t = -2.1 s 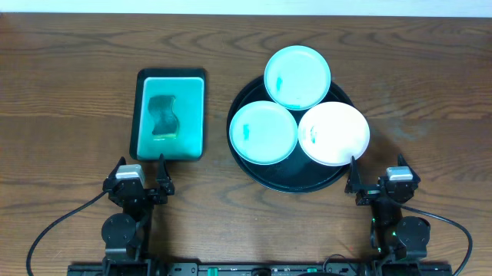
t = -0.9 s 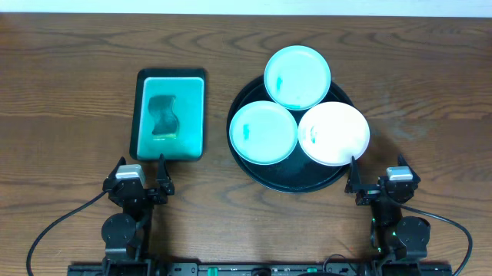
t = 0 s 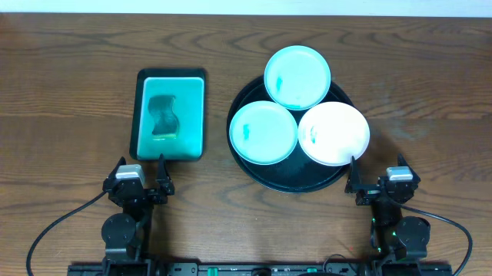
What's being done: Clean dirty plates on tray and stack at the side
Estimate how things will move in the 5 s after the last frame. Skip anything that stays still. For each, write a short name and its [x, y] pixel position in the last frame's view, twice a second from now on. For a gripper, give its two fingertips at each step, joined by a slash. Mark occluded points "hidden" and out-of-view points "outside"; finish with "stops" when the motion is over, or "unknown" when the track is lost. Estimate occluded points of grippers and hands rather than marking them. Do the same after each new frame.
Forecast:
robot's left gripper: [125, 153]/[163, 153] [125, 153]/[163, 153] [129, 146]/[167, 149] [123, 142]/[163, 147] [118, 124]/[161, 129] [144, 73]/[183, 85] [130, 68]/[169, 71] [117, 65]/[155, 57] [120, 73]/[159, 61] [142, 111]/[172, 97] [152, 110]/[179, 101]

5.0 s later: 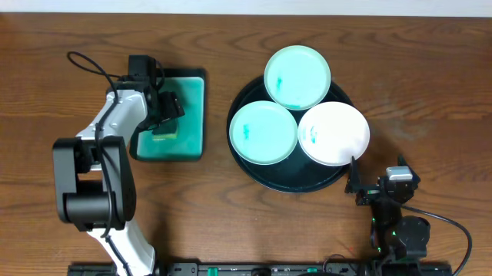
green and yellow sponge: [164, 117] [164, 117] [164, 117] [154, 95] [151, 87] [153, 83] [156, 85] [159, 92] [160, 100] [155, 88] [159, 95]
robot's left gripper: [152, 110]/[179, 101] [155, 104]/[176, 98] [163, 106]/[170, 104] [155, 81]/[157, 80] [149, 67]/[151, 66] [160, 78]/[162, 77] [163, 88]/[165, 87] [155, 69]/[158, 68] [167, 103]/[169, 103] [153, 70]/[156, 69] [159, 79]/[161, 78]
robot's right gripper: [354, 158]/[396, 156] [354, 158]/[396, 156] [354, 158]/[396, 156] [354, 158]/[396, 156] [354, 158]/[396, 156] [354, 158]/[396, 156] [354, 158]/[396, 156] [354, 158]/[396, 156] [356, 152]/[402, 147] [368, 151]/[428, 135] [332, 80]/[370, 54]

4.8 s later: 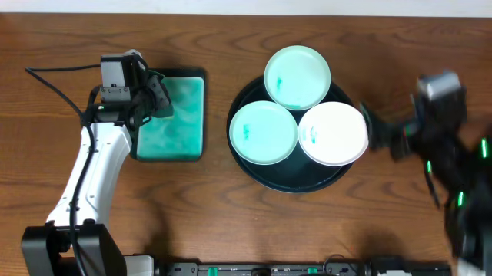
green and yellow sponge: [159, 95] [159, 95] [159, 95] [159, 95] [159, 95] [162, 94] [185, 97] [234, 118] [247, 124] [249, 125] [253, 126]
robot's left gripper: [159, 79]/[161, 78] [159, 79]/[161, 78] [159, 79]/[161, 78] [159, 80]/[161, 79] [159, 80]/[161, 79] [162, 77]/[164, 76] [178, 79]/[180, 78] [243, 103]/[245, 103] [274, 119]/[277, 118] [247, 111]/[251, 111] [269, 111]/[273, 110]
robot's right gripper: [363, 103]/[417, 79] [306, 82]/[334, 76] [289, 107]/[301, 103] [285, 118]/[296, 114] [290, 121]/[295, 119] [292, 122]/[292, 122] stops

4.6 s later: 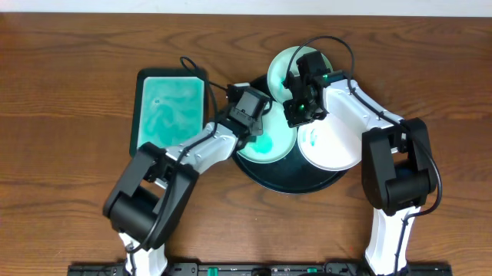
green and yellow sponge: [250, 125] [254, 126] [258, 128] [261, 129] [261, 129] [261, 128] [262, 127] [262, 126] [245, 118] [220, 101] [163, 103]
mint green plate: [263, 132] [263, 132] [263, 132] [263, 132] [263, 132] [262, 131] [262, 130] [261, 129] [261, 129] [262, 125] [268, 108]
robot's left gripper: [250, 111]/[254, 110] [266, 114]/[275, 112] [262, 114]/[279, 112] [266, 114]/[276, 113] [264, 119]/[274, 118] [262, 120]/[263, 120] [241, 106]/[243, 106] [271, 117]/[272, 117] [241, 113]/[242, 113] [225, 84]/[227, 84] [153, 89]/[155, 88]
robot's right gripper: [291, 121]/[291, 121] [291, 121]/[291, 121] [291, 121]/[291, 121] [291, 121]/[291, 121] [291, 121]/[291, 121] [291, 121]/[291, 121] [290, 121]/[290, 121] [290, 121]/[290, 121] [290, 121]/[290, 121] [289, 120]/[289, 120] [296, 91]/[296, 91]

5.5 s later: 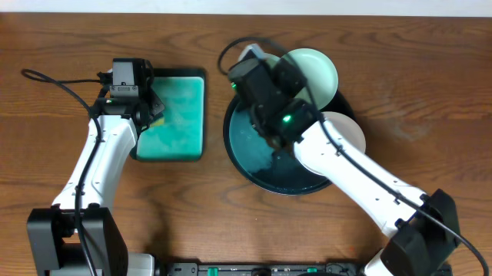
mint green plate: [273, 87] [267, 87] [268, 94] [272, 80] [274, 80] [310, 84] [354, 89] [399, 94] stops
robot's right gripper: [289, 67]/[289, 67] [268, 67]/[268, 67] [268, 72]/[268, 72] [285, 62]/[285, 62] [295, 62]/[295, 62] [385, 54]/[385, 54] [454, 87]/[454, 87] [423, 111]/[429, 117] [432, 72]/[454, 88] [334, 65]/[363, 64] [324, 78]/[347, 75]

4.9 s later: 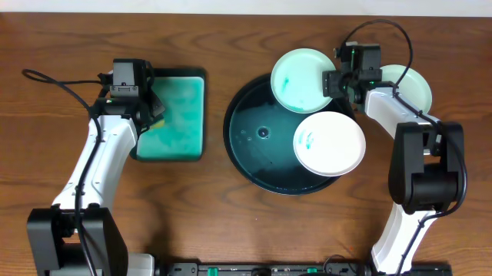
green and yellow sponge: [151, 108] [152, 107] [161, 102] [193, 96] [244, 90] [261, 109] [246, 107] [254, 104] [249, 102] [239, 101] [182, 95]
mint green plate: [304, 81] [299, 80] [281, 90] [268, 110] [267, 113] [266, 113] [265, 113] [266, 113] [266, 113] [265, 113] [281, 92]
robot's left gripper: [143, 98]/[145, 97] [143, 97]/[145, 96] [156, 89]/[158, 88] [195, 84]/[196, 84] [250, 76]/[252, 76] [272, 104]/[274, 104] [242, 97]/[244, 96] [256, 90]/[257, 89] [260, 111]/[261, 111] [238, 91]/[239, 91] [181, 82]/[182, 82]
robot's right gripper: [324, 79]/[348, 76] [329, 76]/[329, 76] [314, 73]/[314, 73] [295, 105]/[295, 105] [295, 105]/[295, 105] [295, 105]/[295, 105] [294, 107]/[294, 107] [295, 107]/[295, 107] [295, 107]/[295, 107] [295, 107]/[295, 107] [309, 76]/[309, 76]

